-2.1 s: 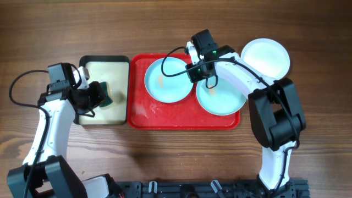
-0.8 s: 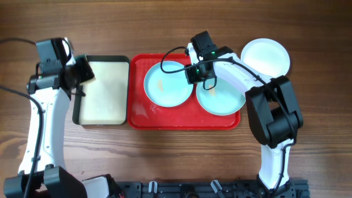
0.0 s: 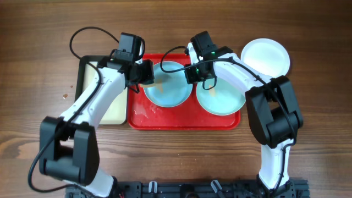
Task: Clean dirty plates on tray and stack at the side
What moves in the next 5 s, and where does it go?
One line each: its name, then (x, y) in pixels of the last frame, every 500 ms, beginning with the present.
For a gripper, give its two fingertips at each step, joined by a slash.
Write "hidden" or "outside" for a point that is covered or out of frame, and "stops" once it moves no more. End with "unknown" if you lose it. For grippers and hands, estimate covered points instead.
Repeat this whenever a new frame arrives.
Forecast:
green and yellow sponge: (147, 75) (151, 78) (153, 81) (153, 81) (153, 82) (158, 82) (163, 83) (165, 83) (157, 81) (151, 80) (156, 81)
robot's left gripper: (147, 74)/(148, 74) (153, 79)/(153, 79) (154, 79)/(154, 79) (152, 83)/(152, 83) (152, 82)/(152, 82) (150, 82)/(150, 82) (163, 82)/(163, 82) (169, 84)/(169, 84) (152, 71)/(152, 71) (151, 81)/(151, 81) (157, 82)/(157, 82)

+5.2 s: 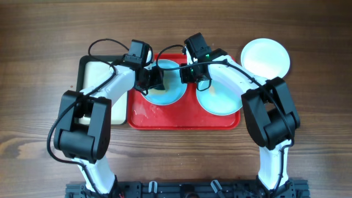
green and yellow sponge: (157, 81) (163, 78) (156, 75) (150, 78) (153, 83) (159, 83) (166, 83) (133, 90) (91, 99) (76, 103) (82, 106)
light blue plate: (163, 83) (163, 83) (162, 83) (163, 82) (163, 82) (163, 82) (163, 82) (163, 82) (162, 82) (159, 68) (134, 62)
robot's left gripper: (161, 82)/(161, 82) (171, 82)/(171, 82) (154, 68)/(154, 68) (150, 81)/(150, 81) (152, 83)/(152, 83) (164, 81)/(164, 81) (170, 82)/(170, 82) (140, 75)/(140, 75) (75, 96)/(75, 96) (72, 101)/(72, 101) (82, 102)/(82, 102)
robot's right gripper: (185, 77)/(185, 77) (185, 77)/(185, 77) (185, 77)/(185, 77) (185, 77)/(185, 77) (184, 77)/(185, 77) (185, 77)/(185, 77) (185, 77)/(185, 77) (184, 77)/(184, 77) (184, 77)/(185, 77) (184, 63)/(184, 63) (154, 55)/(154, 54)

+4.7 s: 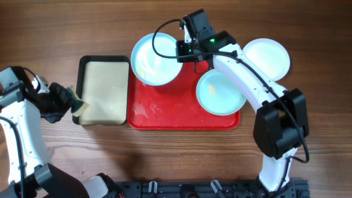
green and yellow sponge: (77, 103) (85, 107) stops
light blue plate: (157, 59) (118, 63) (106, 61) (100, 58) (95, 54) (96, 53) (96, 53) (97, 53) (99, 61) (102, 63) (127, 54)
robot's left gripper: (75, 101)/(75, 101) (84, 105)/(84, 105) stops
robot's right gripper: (179, 52)/(179, 52) (139, 53)/(139, 53) (124, 42)/(124, 42) (111, 27)/(111, 26) (94, 40)/(94, 39) (93, 38)/(93, 38) (93, 38)/(93, 38) (94, 39)/(94, 39) (98, 42)/(98, 42) (121, 43)/(121, 43) (141, 44)/(141, 44)

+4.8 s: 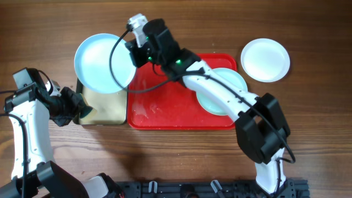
green and yellow sponge: (86, 108) (85, 107) (85, 107) (85, 107) (85, 107) (85, 107) (94, 104) (98, 102) stops
light blue plate: (105, 63) (159, 40) (218, 32) (265, 36) (268, 57) (264, 59) stops
pale teal plate: (221, 91) (221, 91) (221, 91) (221, 91) (221, 91) (221, 91) (221, 91) (220, 92) (215, 93) (212, 93) (211, 94)
robot's left gripper: (83, 107)/(83, 107) (83, 106)/(83, 106) (83, 106)/(83, 106) (83, 106)/(83, 106) (83, 106)/(83, 106) (83, 106)/(83, 106) (91, 102)/(91, 102) (97, 100)/(97, 100) stops
robot's right gripper: (127, 44)/(127, 44) (185, 32)/(185, 32) (248, 23)/(248, 23) (292, 43)/(292, 43) (295, 59)/(296, 60) (272, 59)/(284, 68) (238, 62)/(257, 74) (243, 73)/(254, 78) (228, 90)/(239, 92) (231, 88)/(242, 90) (233, 93)/(238, 94)

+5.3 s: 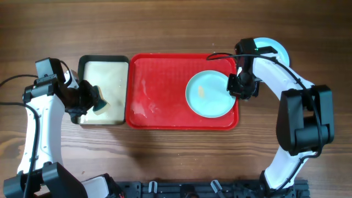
green and yellow sponge: (100, 101) (100, 101) (100, 101) (100, 99) (101, 94) (103, 94) (103, 94) (103, 94) (103, 94) (102, 94) (100, 94)
pale teal plate: (211, 94) (205, 95) (205, 95) (205, 95) (205, 97) stops
robot's left gripper: (98, 100)/(98, 100) (98, 100)/(98, 100) (98, 99)/(98, 99) (97, 99)/(98, 99) (102, 93)/(102, 93) (103, 93)/(103, 93) (103, 94)/(103, 94) (103, 94)/(103, 94) (102, 94)/(103, 94) (100, 94)/(100, 94) (99, 94)/(99, 94)
robot's right gripper: (232, 97)/(237, 98) (230, 95)/(233, 96) (227, 95)/(231, 96) (221, 102)/(228, 103) (221, 102)/(229, 103) (221, 109)/(227, 110) (220, 105)/(222, 106) (194, 100)/(195, 100) (180, 91)/(194, 90) (201, 72)/(221, 74) (209, 69)/(233, 71)

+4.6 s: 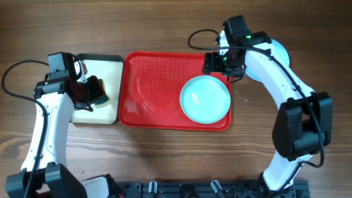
green and yellow sponge: (101, 93) (100, 94) (99, 95) (98, 96) (97, 96) (108, 94) (113, 93) (116, 92) (113, 89) (110, 85) (110, 85)
robot's left gripper: (100, 93)/(100, 93) (99, 94)/(99, 94) (99, 95)/(99, 94) (97, 95)/(97, 95) (96, 93)/(96, 93) (110, 95)/(110, 95) (117, 91)/(117, 91) (119, 92)/(119, 92) (119, 92)/(119, 92) (108, 82)/(108, 82) (108, 84)/(108, 84)
robot's right gripper: (204, 70)/(225, 73) (209, 69)/(233, 71) (209, 67)/(233, 69) (206, 53)/(230, 55) (207, 58)/(231, 61) (215, 78)/(229, 79) (214, 79)/(230, 80) (214, 82)/(231, 83) (216, 87)/(233, 88) (219, 107)/(233, 108) (213, 98)/(217, 99)

